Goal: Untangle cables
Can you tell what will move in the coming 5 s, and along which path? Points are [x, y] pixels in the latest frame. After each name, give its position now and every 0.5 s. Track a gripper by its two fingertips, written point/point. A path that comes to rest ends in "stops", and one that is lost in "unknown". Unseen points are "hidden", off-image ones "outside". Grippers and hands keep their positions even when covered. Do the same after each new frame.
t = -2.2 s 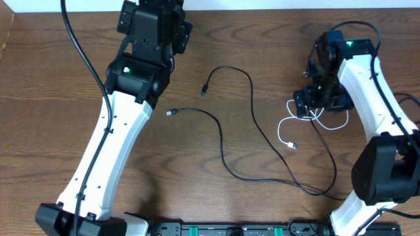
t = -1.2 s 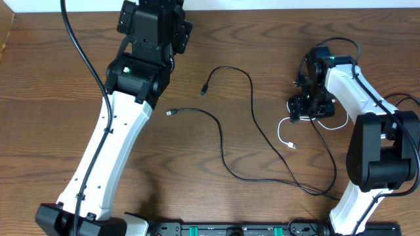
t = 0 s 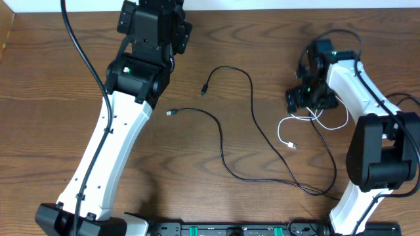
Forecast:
black cable with silver plug: [268, 172] [268, 172] [268, 172] [268, 172] [268, 172] [268, 172] [268, 172] [268, 172] [289, 159] [315, 147] [356, 143]
robot's left gripper: [136, 6]/[175, 21] [136, 8]/[175, 23] [114, 5]/[155, 16] [113, 7]/[154, 18] [113, 7]/[154, 18] [116, 7]/[156, 18] [121, 7]/[161, 19] stops
robot's right gripper: [289, 109]/[317, 107] [271, 99]/[299, 92] [243, 119]/[268, 105] [227, 125]/[252, 108] [215, 125]/[239, 108] [216, 133]/[239, 118] [206, 142]/[230, 127] [217, 137]/[220, 135] [228, 129]/[228, 129] [288, 71]/[288, 71] [377, 81]/[377, 81]

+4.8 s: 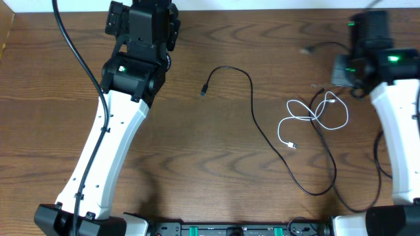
black cable with silver plug: [343, 142] [377, 143] [388, 167] [379, 159] stops
robot's right gripper: [348, 74]/[348, 74] [419, 95]/[419, 95] outside outside [348, 82]/[385, 91] [315, 92]/[351, 93] [305, 102]/[338, 100] [301, 110]/[333, 106] [297, 114]/[325, 111] [296, 118]/[321, 116] [305, 117]/[305, 117]

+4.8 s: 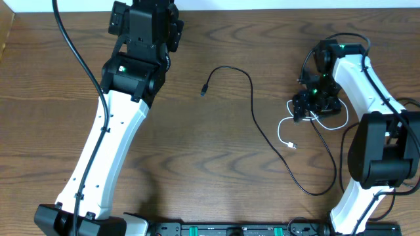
white cable: [314, 116] [309, 111] [316, 82] [357, 98] [394, 130] [402, 142] [403, 138] [405, 127] stops
robot's left gripper: [125, 7]/[165, 20] [125, 7]/[165, 19] [124, 7]/[164, 18] [129, 9]/[169, 21] [130, 9]/[170, 21] [132, 9]/[172, 22] [132, 9]/[172, 22] [132, 9]/[172, 22] [135, 10]/[174, 22] [140, 10]/[180, 23] [140, 11]/[180, 24]
robot's right gripper: [296, 120]/[317, 118] [299, 109]/[299, 109] [314, 69]/[314, 69] [413, 78]/[413, 78] outside outside outside outside outside outside [416, 74]/outside

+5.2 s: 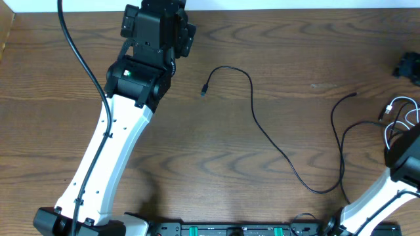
robot's right gripper: [400, 73]/outside [331, 75]/[358, 76] [292, 91]/[314, 88] [281, 116]/[299, 111] [263, 128]/[282, 121] [248, 117]/[271, 108] [244, 112]/[266, 103] [245, 113]/[267, 104] [250, 111]/[261, 107] [259, 113]/[259, 113] [257, 100]/[257, 100]

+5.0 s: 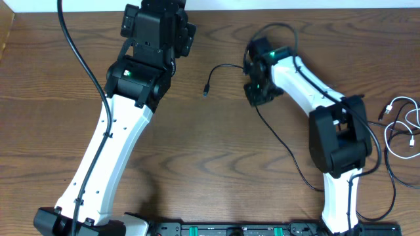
black cable with dark plug: [291, 130] [291, 130] [291, 130] [291, 130] [291, 130] [291, 130] [291, 131] [292, 130] [299, 121] [314, 104] [345, 98]
robot's right gripper: [257, 100]/[257, 100] [274, 69]/[279, 68] [256, 71]/[279, 65] [247, 77]/[267, 72] [241, 75]/[262, 70] [240, 78]/[260, 73] [243, 80]/[252, 78] [251, 81]/[251, 81] [257, 57]/[257, 57] [309, 18]/[309, 18] outside

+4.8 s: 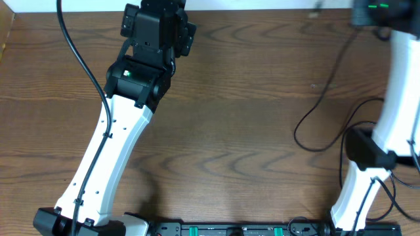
black cable with dark plug: [331, 95] [364, 102] [379, 111] [374, 123] [374, 132] [377, 134] stops
robot's left gripper: [140, 10]/[180, 23] [148, 10]/[187, 24] [150, 10]/[189, 25] [150, 10]/[189, 25] [150, 10]/[189, 25] [150, 10]/[189, 25] [150, 11]/[189, 26] [150, 12]/[189, 26] [126, 11]/[167, 17] [107, 11]/[149, 14] [115, 15]/[154, 19]
robot's right gripper: [376, 8]/[376, 8] outside outside outside outside outside [349, 31]/[393, 35] [307, 31]/[349, 26] [283, 22]/[325, 11] [273, 26]/[310, 15] [275, 24]/[311, 14]

